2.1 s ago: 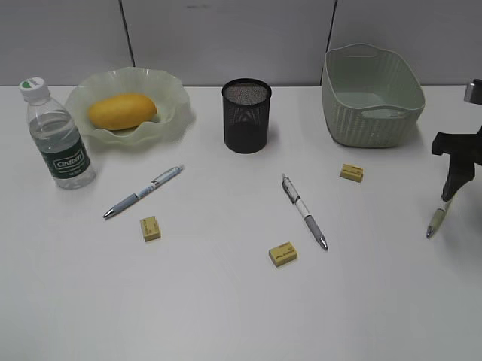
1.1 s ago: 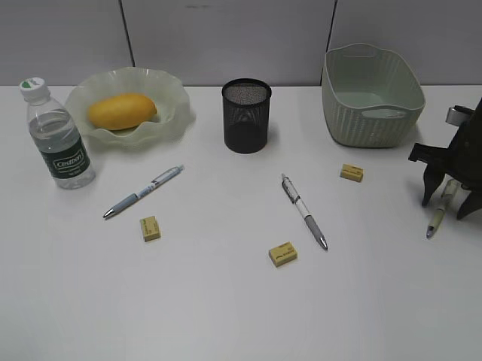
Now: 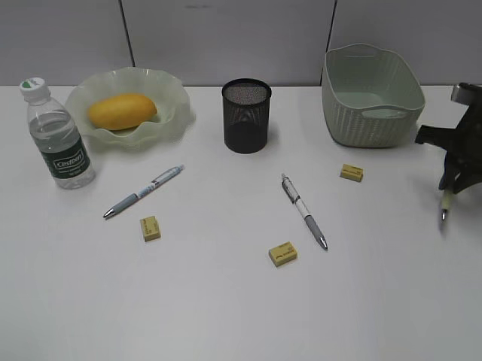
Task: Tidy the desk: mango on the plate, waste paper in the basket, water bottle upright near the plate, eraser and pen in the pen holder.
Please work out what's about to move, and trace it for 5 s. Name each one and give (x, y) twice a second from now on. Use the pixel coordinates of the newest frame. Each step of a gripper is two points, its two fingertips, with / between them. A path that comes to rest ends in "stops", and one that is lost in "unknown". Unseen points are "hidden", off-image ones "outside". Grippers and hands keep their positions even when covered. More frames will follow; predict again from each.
beige pen: (450, 192) (431, 99) (313, 7) (264, 3) (247, 44) (244, 91) (246, 105) stops
robot's right gripper: (449, 184)/(458, 187) (431, 91)/(440, 92) outside outside (241, 45)/(248, 44) (239, 88)/(248, 87) (231, 66)/(263, 64) (283, 106)/(320, 98) (321, 131)/(358, 120) (375, 123)/(419, 110) (460, 206)/outside

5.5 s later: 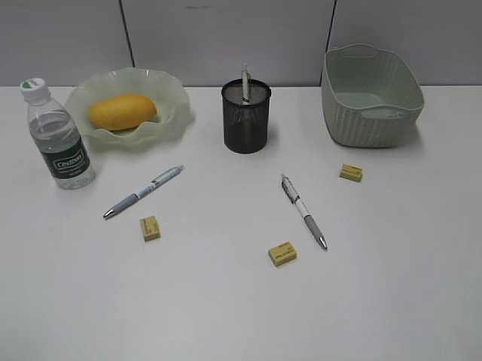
robot's left gripper: outside outside outside outside outside outside/(33, 47) (87, 111)/(115, 123) (114, 153)/(138, 164) (125, 175)/(147, 186) (131, 178)/(148, 188) (134, 184)/(142, 189)

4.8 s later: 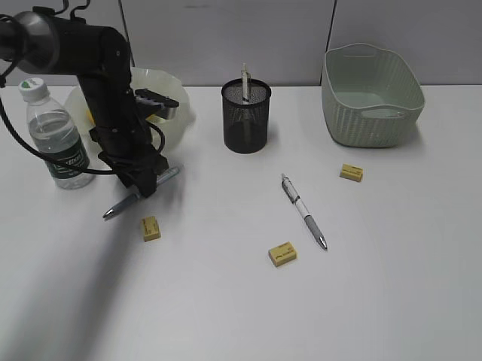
light blue pen: (142, 193) (133, 185) (141, 149) (180, 63) (229, 25) (246, 47) (247, 74) (257, 105) stops
robot's left gripper: (132, 183)/(148, 192) (134, 185)/(138, 188) (136, 149)/(141, 152) (186, 49)/(191, 49) (239, 8)/(245, 8) (244, 47)/(250, 47) (244, 71)/(250, 71) (239, 57)/(258, 58) (226, 58)/(247, 62) (167, 78)/(190, 85) (119, 75)/(145, 84)

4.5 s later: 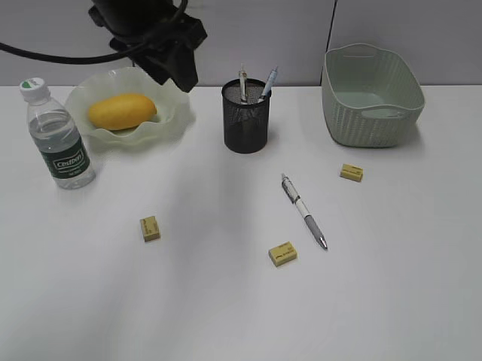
robot's left gripper: (166, 77)/(189, 85) (115, 79)/(140, 88) outside/(25, 205) outside outside stops
robot's right gripper: outside outside outside outside outside outside outside (439, 196)/(480, 177) (347, 172)/(383, 159) (314, 188)/(346, 176) (292, 204)/(320, 195)

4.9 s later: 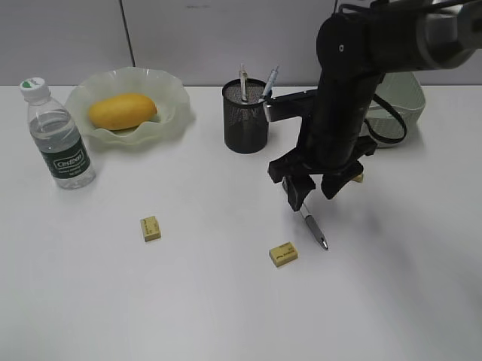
white pen with grey grip: (304, 211) (304, 211) (304, 211) (306, 211) (297, 178) (269, 56) (249, 47) (239, 63) (242, 94) (243, 105) (243, 105)
robot's right gripper: (294, 204)/(324, 194) (288, 213)/(312, 205) (296, 210)/(308, 206) (298, 211)/(308, 208) (290, 179)/(297, 177) (261, 46)/(268, 45) (240, 12)/(247, 11) (233, 65)/(240, 64) (229, 77)/(247, 74) (238, 65)/(263, 59) (279, 114)/(305, 104)

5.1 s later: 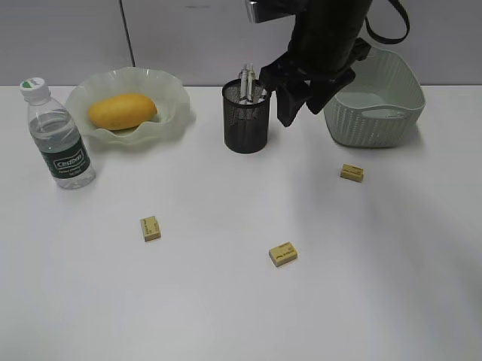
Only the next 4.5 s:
robot's left gripper: outside outside outside outside outside outside outside (25, 217)/(61, 233) (108, 211)/(143, 216) (117, 223)/(152, 225)
robot's right gripper: (284, 119)/(310, 109) (322, 132)/(353, 121) (430, 206)/(471, 183) outside outside stops

